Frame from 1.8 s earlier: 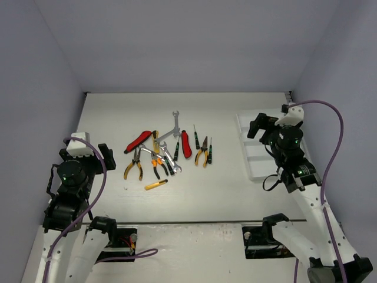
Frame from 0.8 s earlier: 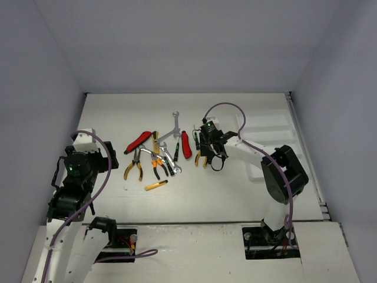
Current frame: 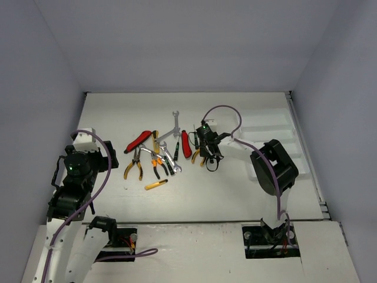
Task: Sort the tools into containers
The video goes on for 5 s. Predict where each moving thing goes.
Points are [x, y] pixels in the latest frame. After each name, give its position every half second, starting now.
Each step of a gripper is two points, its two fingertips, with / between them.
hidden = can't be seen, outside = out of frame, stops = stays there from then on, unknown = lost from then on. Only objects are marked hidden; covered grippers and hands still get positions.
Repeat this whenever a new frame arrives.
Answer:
yellow-handled long-nose pliers: [201, 152] [231, 154] [268, 157] [274, 164] [278, 167] [281, 167] stops
orange and black pliers: [158, 165] [158, 165] [158, 165] [158, 165] [158, 165] [158, 165] [158, 165] [158, 165] [157, 165] [161, 159] [233, 155]
robot's right gripper: [203, 154]/[206, 154] [220, 135]/[223, 136] [271, 157]/[273, 159] [275, 166]/[277, 168] [279, 169]/[281, 171] [276, 154]/[285, 163] [204, 139]/[215, 137] [161, 167]/[167, 162] [160, 167]/[164, 165] [165, 160]/[167, 159] [243, 148]/[245, 149]

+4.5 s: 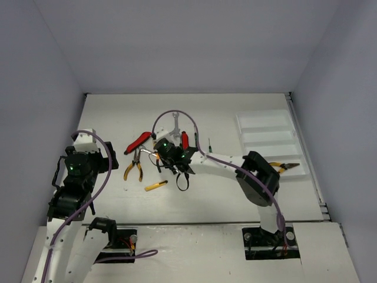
orange and black pliers: [161, 159] [238, 155] [271, 158] [268, 163] [263, 165] [263, 165] [263, 165] [263, 165] [263, 165] hidden [263, 165]
yellow-handled long-nose pliers: [134, 165] [134, 165] [134, 165] [134, 165] [134, 165] [134, 165] [134, 165] [134, 163] [142, 155] [158, 153] [165, 149]
robot's left gripper: [91, 153]/[114, 151] [91, 153]/[114, 151] [92, 153]/[115, 151] [93, 153]/[115, 151] [96, 155]/[118, 152] [114, 167]/[127, 166] [123, 167]/[133, 167] [127, 165]/[132, 165] [138, 161]/[140, 161] [155, 154]/[157, 155] [160, 150]/[162, 151]
robot's right gripper: [166, 158]/[168, 156] [249, 150]/[251, 151] [277, 165]/[279, 167] [267, 169]/[269, 171] [259, 161]/[266, 169] [259, 141]/[268, 147] [249, 142]/[259, 146] [246, 144]/[256, 147] [232, 148]/[241, 149] [189, 152]/[197, 148] [170, 157]/[178, 152]

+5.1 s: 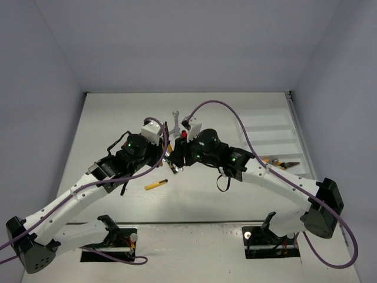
yellow-handled long-nose pliers: [166, 147] [168, 146] [217, 138] [279, 153] [279, 161] [284, 164] [286, 165] [286, 165] hidden [286, 165] [286, 165]
robot's left gripper: [161, 151]/[163, 151] [161, 150]/[165, 152] [145, 141]/[162, 146] [130, 139]/[149, 143] [123, 142]/[143, 145] [124, 143]/[143, 146] [124, 143]/[143, 146] [124, 145]/[143, 148] [122, 147]/[141, 149] [117, 147]/[137, 148] [115, 147]/[135, 148]
robot's right gripper: [169, 157]/[176, 152] [168, 154]/[171, 153] [214, 145]/[217, 145] [274, 157]/[276, 159] [277, 163]/[278, 166] [275, 162]/[279, 171] [279, 152]/[286, 163] [255, 139]/[268, 145] [203, 137]/[216, 135] [185, 141]/[197, 139] [182, 142]/[193, 141]

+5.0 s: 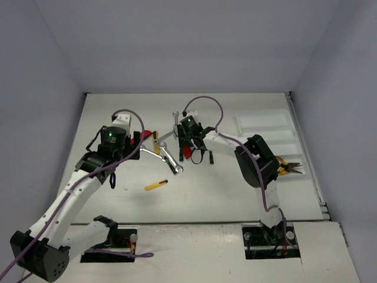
red utility knife: [186, 144] [186, 144] [184, 144] [187, 143] [234, 121] [264, 116] [268, 118] [263, 118] stops
robot's left gripper: [115, 147]/[135, 148] [116, 147]/[135, 148] [116, 147]/[135, 148] [116, 148]/[135, 149] [116, 148]/[135, 149] [116, 148]/[135, 149] [116, 148]/[135, 149] [116, 148]/[136, 150] [116, 148]/[136, 150] [111, 147]/[131, 148] [94, 149]/[115, 146]
robot's right gripper: [182, 142]/[193, 141] [183, 142]/[191, 141] [181, 143]/[189, 142] [183, 144]/[186, 143] [222, 110]/[225, 111] [266, 114]/[268, 117] [268, 115]/[269, 118] [267, 114]/[270, 122] [243, 96]/[253, 102] [176, 139]/[185, 134] [163, 184]/[168, 173]

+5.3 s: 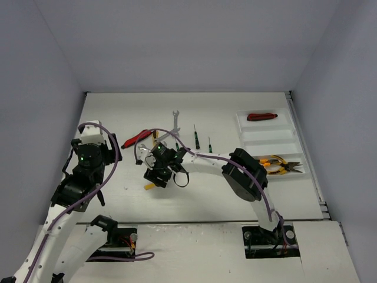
slim yellow box cutter: [156, 185] [155, 185] hidden hidden [275, 118] [273, 120] [271, 123] stops
robot's left gripper: [94, 148]/[115, 145] [93, 148]/[114, 144] [93, 148]/[114, 144] [94, 148]/[115, 144] [95, 148]/[116, 145] [96, 148]/[117, 145] [97, 148]/[117, 145] [97, 148]/[117, 145] [101, 147]/[121, 145] [123, 133]/[140, 134] [148, 146]/[163, 147]
robot's right gripper: [157, 186]/[161, 175] [156, 188]/[158, 183] [164, 180]/[165, 178] [247, 108]/[250, 109] [274, 115]/[275, 117] [272, 118]/[273, 121] [274, 116]/[275, 121] [262, 113]/[265, 117] [189, 126]/[196, 125] [197, 145]/[205, 142] [207, 144]/[214, 142]

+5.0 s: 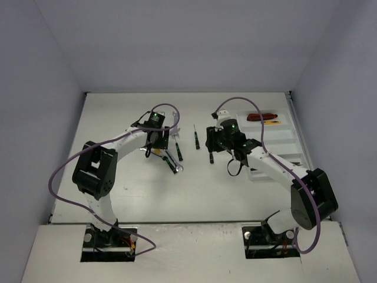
yellow and black box cutter: [156, 142] [156, 142] [156, 142] [156, 142] [154, 142] [154, 142] [154, 142] [154, 142] [155, 142] [178, 143] [187, 144]
silver open-end wrench: [176, 124] [176, 124] [176, 124] [175, 123] [175, 122] [183, 123] [186, 122] stops
silver open-end wrench: [167, 135] [167, 135] [167, 135] [167, 133] [162, 133] [173, 135] [176, 137] [176, 138] [176, 138] [176, 138] hidden
robot's left gripper: [148, 146]/[163, 147] [149, 142]/[159, 142] [151, 142]/[158, 141] [153, 141]/[157, 141] [149, 141]/[154, 141] [159, 141]/[163, 141] [150, 136]/[161, 136] [149, 141]/[157, 141] [154, 141]/[158, 141] [177, 140]/[180, 140] [185, 140]/[188, 141]
robot's right gripper: [207, 144]/[214, 142] [208, 142]/[216, 140] [208, 142]/[215, 140] [208, 142]/[215, 141] [208, 143]/[215, 141] [209, 142]/[216, 141] [209, 142]/[216, 141] [208, 142]/[216, 140] [208, 142]/[215, 141] [198, 137]/[211, 135] [193, 129]/[204, 130]

